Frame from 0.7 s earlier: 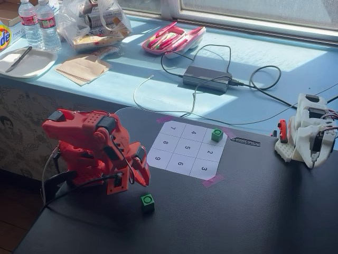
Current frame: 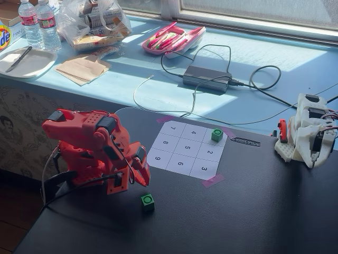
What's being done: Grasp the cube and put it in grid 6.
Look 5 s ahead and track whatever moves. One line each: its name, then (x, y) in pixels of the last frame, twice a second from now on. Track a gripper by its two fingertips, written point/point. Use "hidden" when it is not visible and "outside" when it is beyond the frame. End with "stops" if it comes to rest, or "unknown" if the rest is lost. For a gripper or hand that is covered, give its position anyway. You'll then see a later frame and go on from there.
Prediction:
green cube: (148, 203) (148, 203) (148, 203) (148, 203) (148, 203) (148, 203) (148, 202) (147, 201) (147, 200) (201, 137) hidden
gripper: (146, 185)/(147, 185) (146, 185)/(147, 185) (146, 185)/(147, 185) (146, 185)/(147, 185) (157, 165)/(172, 173) (139, 186)/(149, 206) (138, 197)/(145, 216) (141, 198)/(149, 216) (143, 199)/(146, 205) (199, 145)/(206, 144) (182, 164)/(188, 163)

